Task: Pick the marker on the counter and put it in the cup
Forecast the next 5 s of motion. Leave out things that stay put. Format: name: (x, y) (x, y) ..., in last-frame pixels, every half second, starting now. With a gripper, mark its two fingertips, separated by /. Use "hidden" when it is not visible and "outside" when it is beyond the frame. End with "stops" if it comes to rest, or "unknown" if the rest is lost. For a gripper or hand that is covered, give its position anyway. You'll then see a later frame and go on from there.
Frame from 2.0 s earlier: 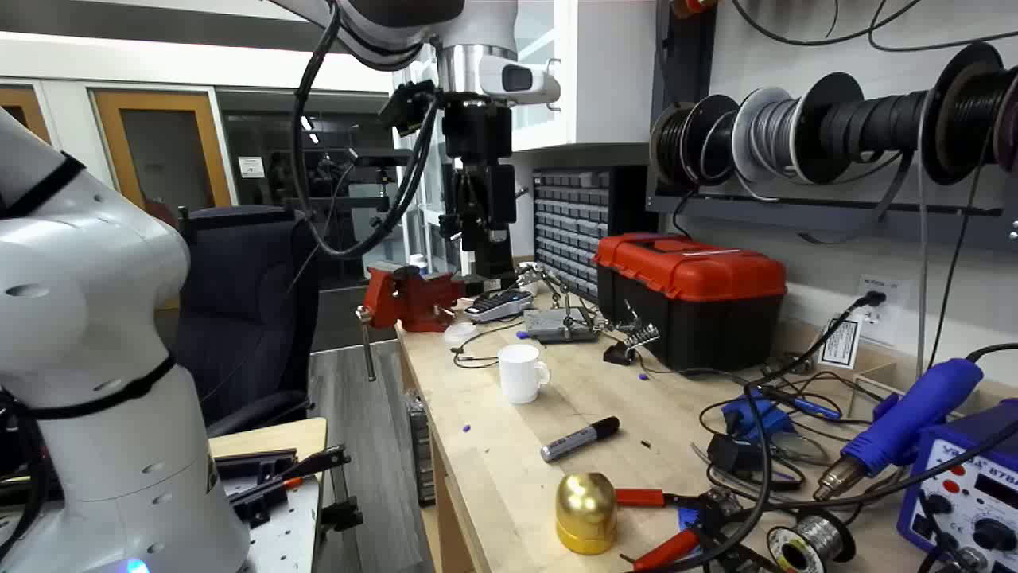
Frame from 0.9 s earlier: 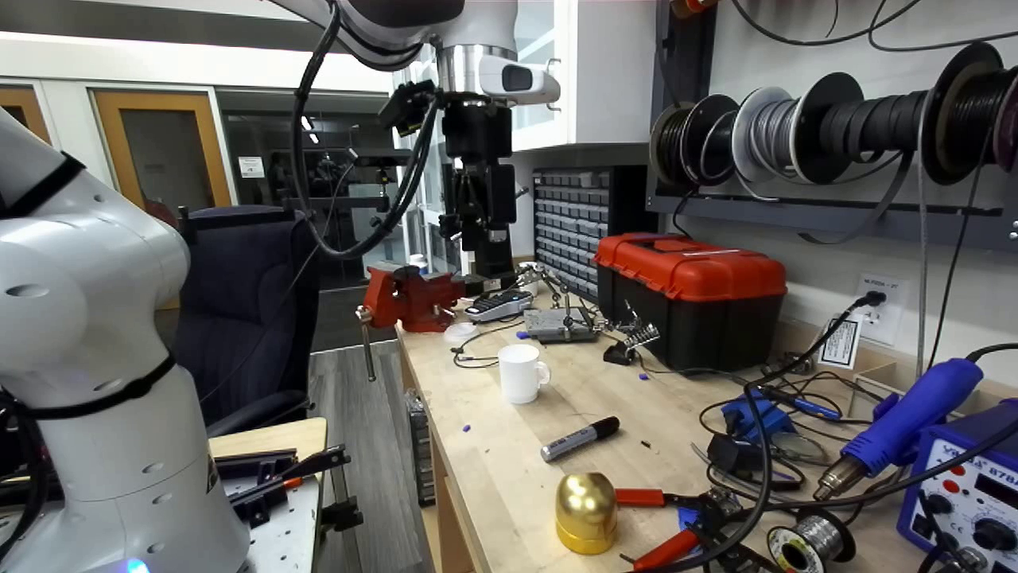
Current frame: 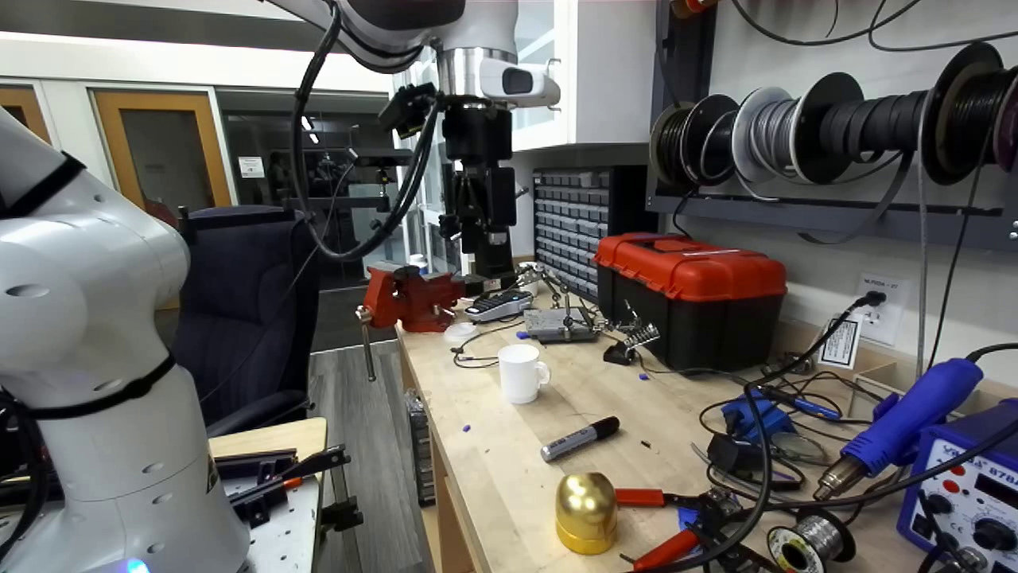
gripper: (495, 265)/(472, 253) (513, 297)/(485, 282) (533, 346)/(499, 326) (563, 382)/(524, 361) (587, 398)/(548, 374) (587, 412)/(549, 385) (586, 416)/(548, 388) (575, 428)/(538, 399) (576, 432)/(538, 405) (569, 441)/(531, 413) (560, 452)/(524, 424)

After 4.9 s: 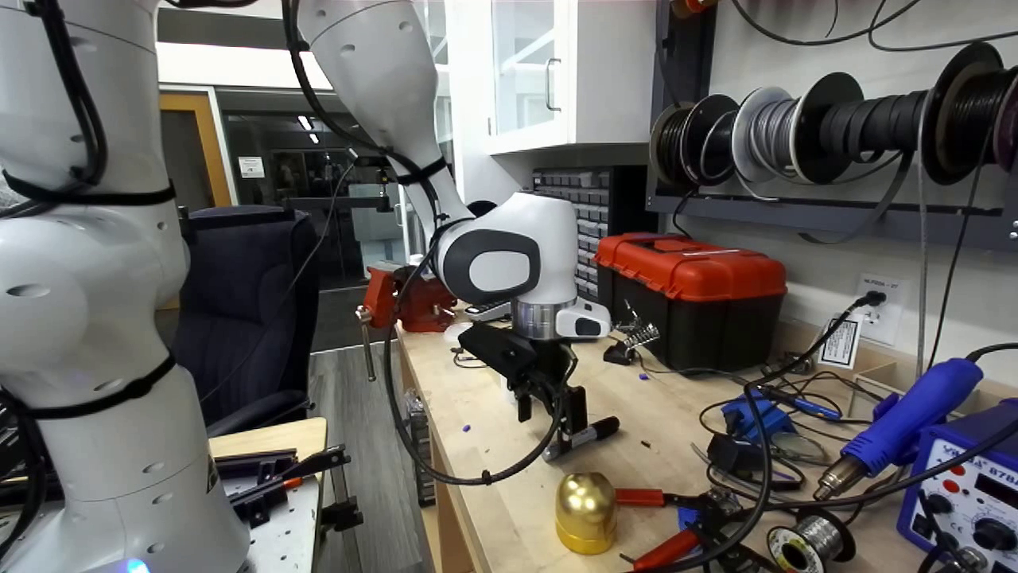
gray marker with black cap: (579, 438) (577, 436) (566, 427) (574, 415) (580, 391) (573, 366) (559, 340) (533, 318) (518, 312) (519, 315) (525, 318)
gripper: (563, 449)/(526, 420) (555, 454)/(528, 433) (553, 445)/(543, 438) (561, 435)/(551, 428) (569, 408)/(558, 402) (565, 379)/(555, 374) (547, 355)/(537, 349) (516, 342)/(505, 335) (495, 339)/(482, 331) (500, 341)/(486, 334) (513, 354)/(499, 347)

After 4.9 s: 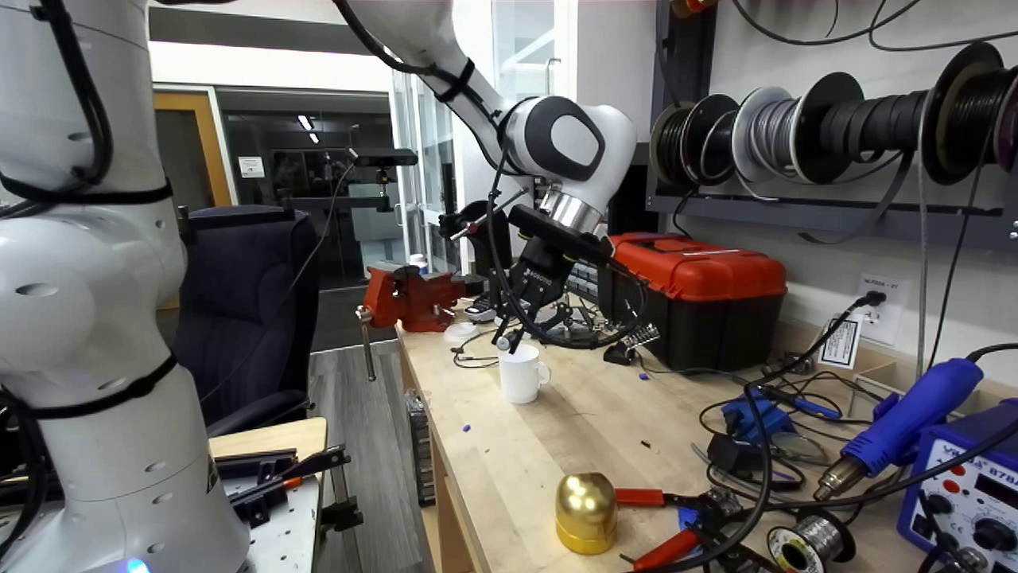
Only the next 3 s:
gray marker with black cap: (523, 318) (533, 315) (539, 309) (534, 321) (527, 342) (519, 363) (517, 366)
gripper: (510, 353)/(497, 346) (525, 352)/(511, 345) (533, 340)/(520, 334) (533, 345)/(520, 339) (533, 350)/(521, 343) (534, 350)/(518, 342) (555, 338)/(515, 321)

